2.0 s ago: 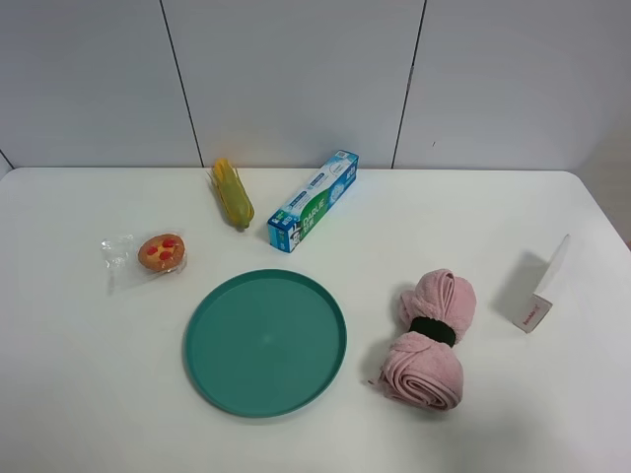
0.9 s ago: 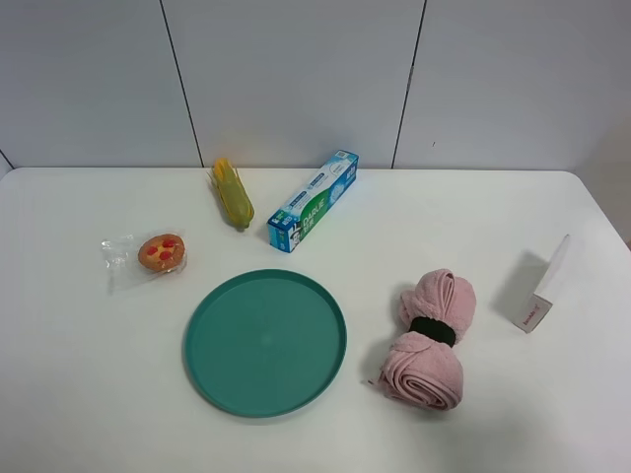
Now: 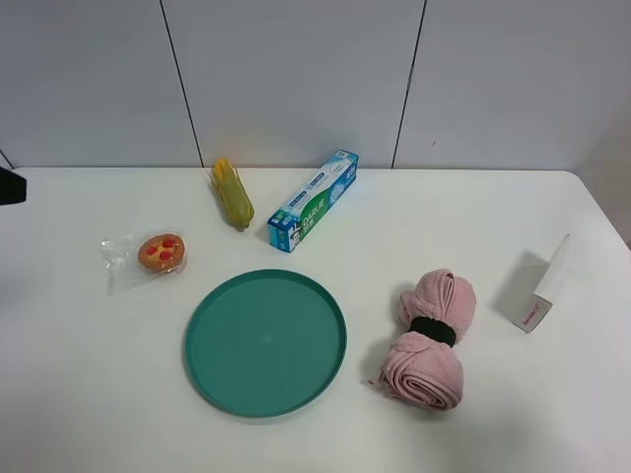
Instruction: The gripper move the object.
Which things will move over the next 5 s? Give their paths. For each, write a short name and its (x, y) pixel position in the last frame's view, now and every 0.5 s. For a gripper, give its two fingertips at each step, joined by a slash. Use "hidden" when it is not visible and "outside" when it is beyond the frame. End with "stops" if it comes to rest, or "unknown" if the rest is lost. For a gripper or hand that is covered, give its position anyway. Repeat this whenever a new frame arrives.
plastic-wrapped fruit tart: (149, 257) (149, 257) (149, 257) (149, 257) (150, 258) (151, 259) (152, 258) (163, 247) (212, 196) (269, 157) (354, 170)
black robot gripper: (25, 200)/(26, 182) (117, 205)/(121, 190) (153, 232)/(156, 217) (177, 255)/(179, 238) (184, 268)/(185, 246) (187, 271)/(188, 249) (182, 269)/(191, 252) (186, 258)/(198, 246) (235, 215)/(243, 199) (293, 183)/(297, 164) (385, 194)/(389, 176)

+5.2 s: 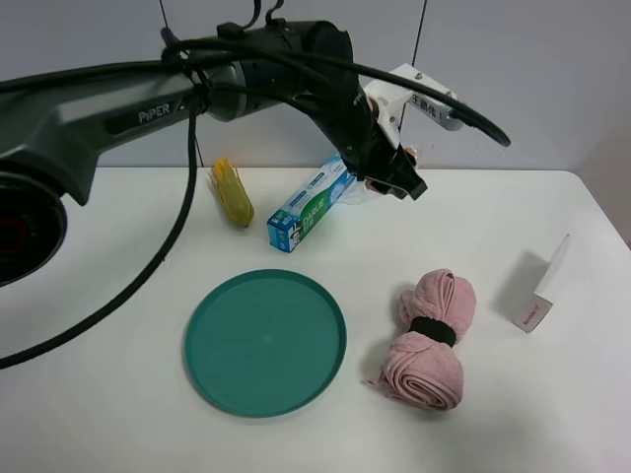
plastic-wrapped fruit tart: (382, 174) (382, 197) (383, 219) (384, 229) (383, 231) (381, 232) stops
black robot gripper: (415, 198)/(419, 180) (412, 222)/(415, 206) (408, 247)/(411, 231) (407, 259)/(409, 244) (402, 261)/(412, 245) (396, 260)/(414, 242) (377, 175)/(399, 169) (269, 105)/(309, 111) (47, 54)/(122, 71) outside outside

